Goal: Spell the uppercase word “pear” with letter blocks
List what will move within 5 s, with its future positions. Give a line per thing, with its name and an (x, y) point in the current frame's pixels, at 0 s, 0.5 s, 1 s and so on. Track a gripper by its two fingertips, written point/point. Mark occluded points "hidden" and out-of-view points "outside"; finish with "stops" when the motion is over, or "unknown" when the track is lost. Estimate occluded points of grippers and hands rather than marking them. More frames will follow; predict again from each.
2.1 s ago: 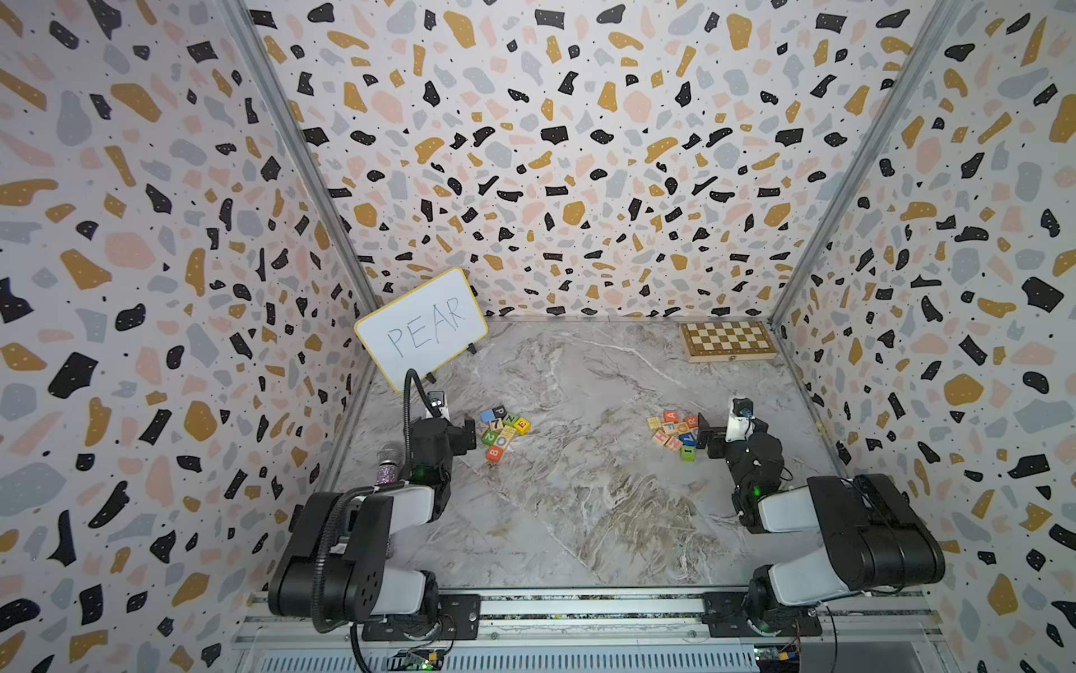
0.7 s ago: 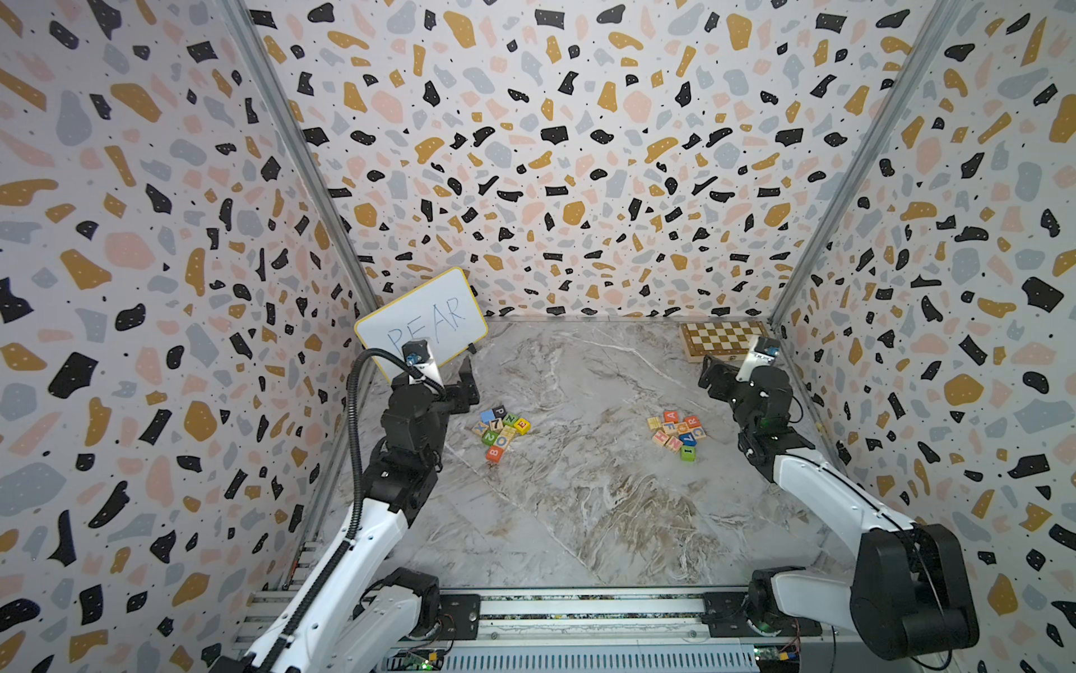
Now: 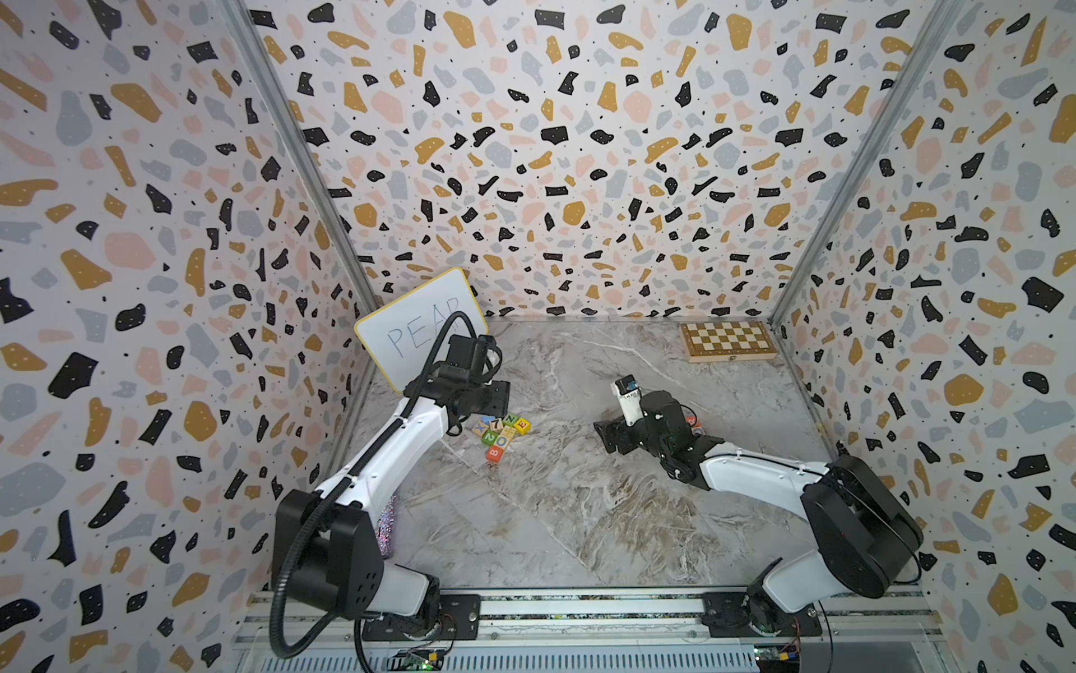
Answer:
black letter P block: hidden (499, 412) (499, 412) (499, 412) (499, 412) (499, 412) (499, 412) (499, 410) (499, 408) (502, 402) (521, 387)
left gripper: (476, 411)/(504, 412) (477, 412)/(504, 416) (482, 387)/(503, 397) (488, 401)/(505, 411) (489, 407)/(504, 417) (491, 409)/(504, 419) (493, 408)/(504, 417) (493, 405)/(504, 414) (493, 404)/(504, 412) (496, 398)/(508, 406) (514, 385)/(526, 390)
right gripper: (594, 426)/(619, 417) (588, 437)/(614, 427) (565, 442)/(588, 431) (545, 436)/(568, 424) (535, 429)/(557, 416) (535, 429)/(557, 416) (535, 430)/(557, 416) (535, 431)/(557, 417) (540, 428)/(562, 415) (549, 418)/(571, 408) (561, 409)/(582, 400)

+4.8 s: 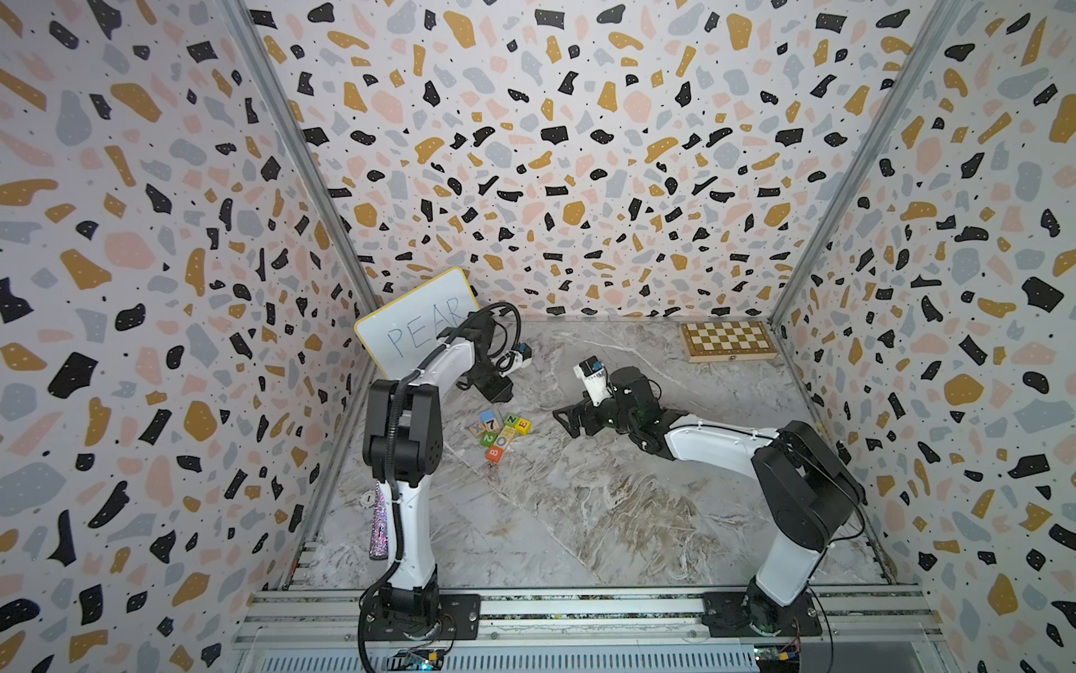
black letter P block: (506, 395) (530, 382) hidden hidden hidden hidden hidden (541, 390) stops
left gripper: (499, 392)/(511, 399) (525, 381)/(537, 385) (533, 383)/(546, 385) (535, 385)/(548, 386) (535, 388)/(548, 388) (535, 390)/(548, 390) (534, 391)/(549, 391) (531, 392)/(552, 392) (524, 384)/(550, 384) (513, 387)/(543, 389) (506, 422)/(535, 427)
right gripper: (553, 412)/(575, 402) (567, 407)/(589, 399) (577, 407)/(598, 399) (578, 407)/(600, 399) (580, 407)/(601, 399) (580, 407)/(602, 399) (580, 407)/(602, 399) (580, 407)/(602, 399) (580, 410)/(602, 401) (577, 416)/(600, 407) (567, 454)/(590, 442)

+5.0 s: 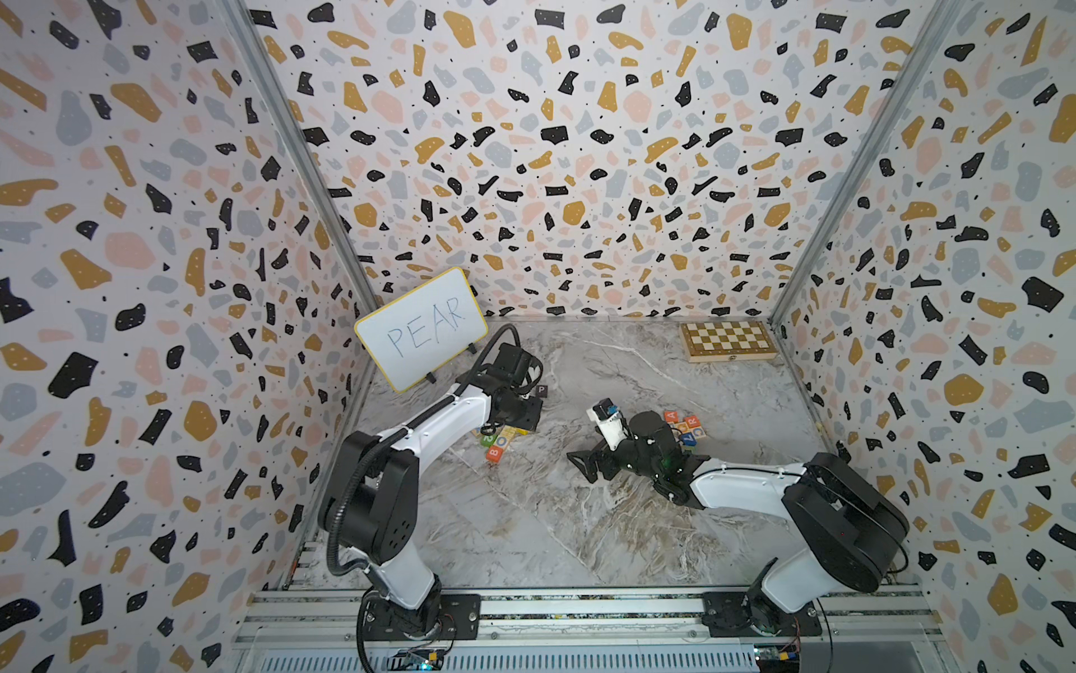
yellow letter E block: (521, 426) hidden hidden (521, 426) (521, 426) hidden hidden hidden hidden hidden (555, 391)
left gripper: (506, 422)/(535, 427) (503, 428)/(527, 433) (506, 426)/(530, 431) (508, 421)/(531, 426) (506, 421)/(530, 426) (509, 425)/(531, 430) (512, 425)/(531, 430) (515, 423)/(531, 429) (518, 422)/(531, 427) (533, 404)/(545, 410) (550, 386)/(560, 394)
right gripper: (567, 454)/(590, 442) (571, 448)/(595, 438) (572, 446)/(595, 436) (572, 446)/(595, 436) (570, 449)/(594, 437) (561, 454)/(585, 442) (559, 448)/(583, 437) (559, 441)/(582, 430) (558, 434)/(582, 424) (570, 423)/(594, 416) (579, 418)/(603, 411)

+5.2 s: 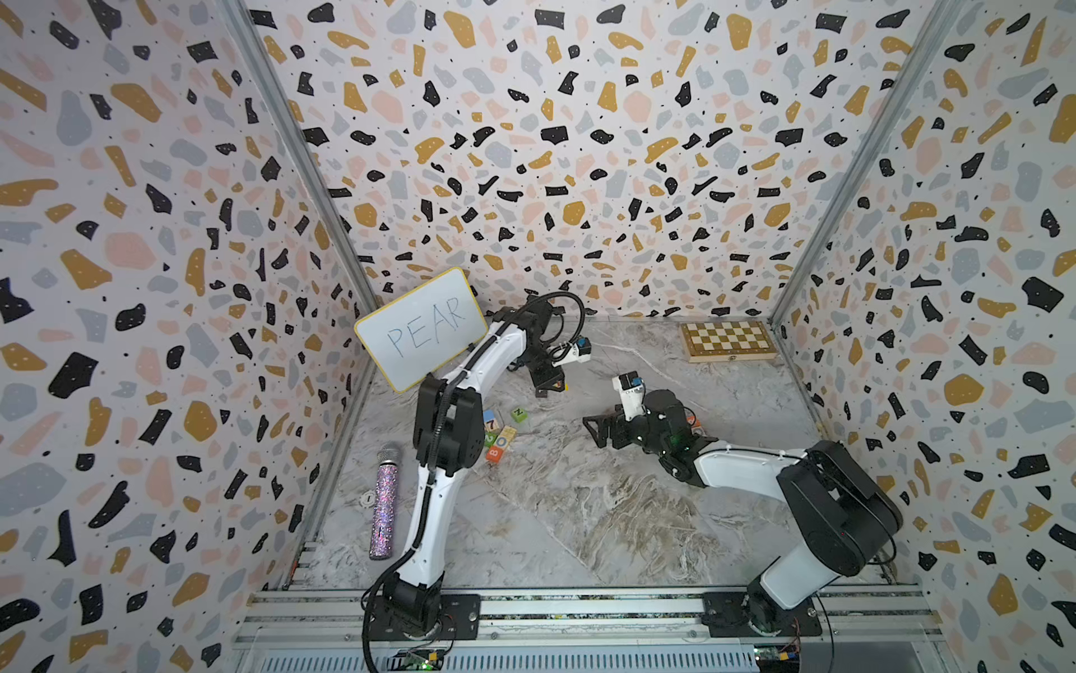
left gripper: (553, 382)/(563, 390) (560, 384)/(565, 395) (562, 384)/(563, 397) (562, 385)/(562, 399) (562, 385)/(562, 399) (562, 384)/(564, 399) (560, 378)/(565, 395) (557, 369)/(567, 384) (559, 384)/(574, 396) (561, 401)/(581, 409) (574, 417)/(596, 428)
right gripper: (582, 419)/(605, 412) (583, 422)/(607, 416) (583, 424)/(607, 417) (583, 424)/(607, 417) (583, 424)/(607, 417) (583, 424)/(607, 417) (583, 424)/(607, 417) (583, 424)/(607, 417) (595, 415)/(618, 408) (608, 406)/(631, 398) (628, 406)/(648, 396)

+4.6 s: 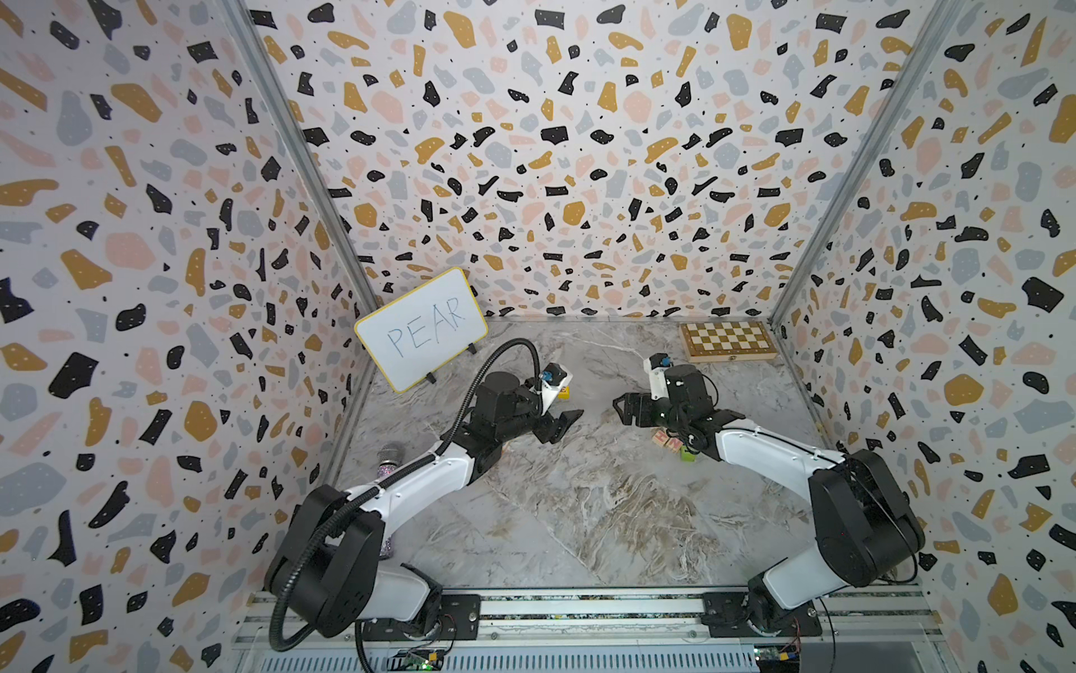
left gripper: (562, 405)/(583, 412) (578, 422)/(600, 433) (595, 438)/(617, 454) (603, 445)/(624, 464) (606, 444)/(626, 464) (609, 437)/(630, 456) (609, 437)/(630, 457) (609, 437)/(630, 458) (606, 435)/(628, 454) (600, 429)/(621, 445) (594, 423)/(614, 436)
right gripper: (612, 404)/(634, 395) (634, 407)/(653, 397) (655, 409)/(672, 398) (666, 415)/(680, 402) (667, 419)/(679, 406) (659, 415)/(671, 402) stops

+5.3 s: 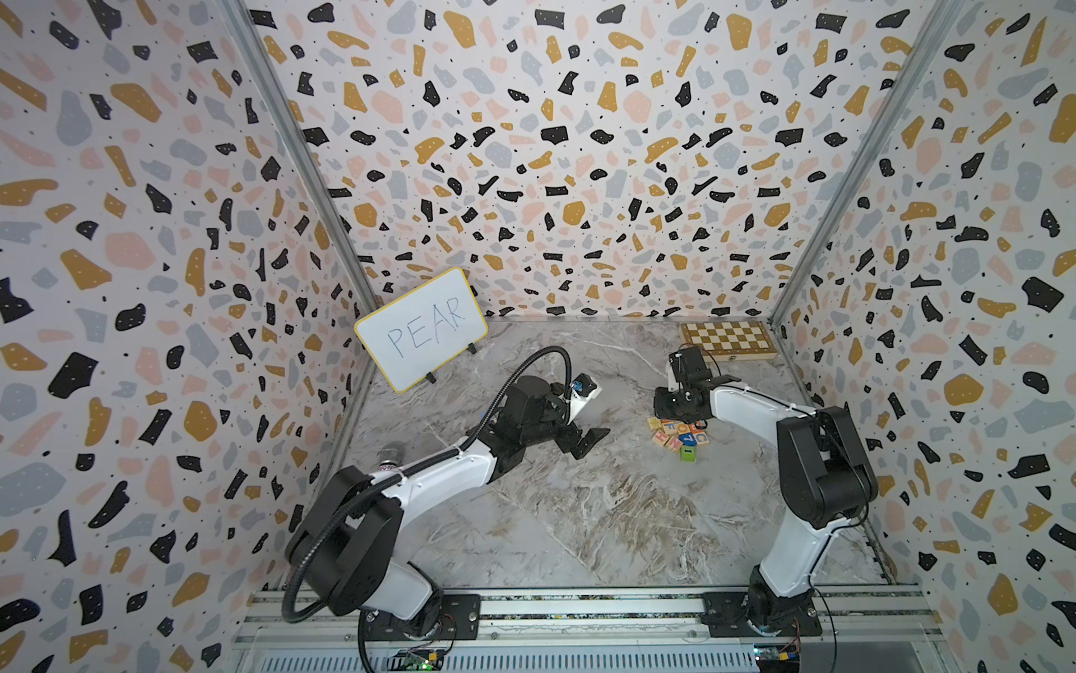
left gripper: (590, 419)/(610, 431) (580, 404)/(600, 413) (569, 399)/(590, 405) (567, 399)/(588, 406) (583, 411)/(603, 422) (604, 411)/(623, 426) (612, 412)/(631, 427) (614, 411)/(632, 426) (599, 396)/(619, 409) (564, 400)/(584, 409) (557, 404)/(577, 412)
right gripper: (656, 416)/(671, 407) (637, 409)/(652, 402) (616, 409)/(633, 402) (629, 406)/(648, 400) (653, 412)/(672, 407) (659, 418)/(679, 413) (659, 420)/(677, 414) (659, 421)/(675, 415) (644, 408)/(659, 403) (608, 406)/(623, 401) (590, 401)/(603, 396)

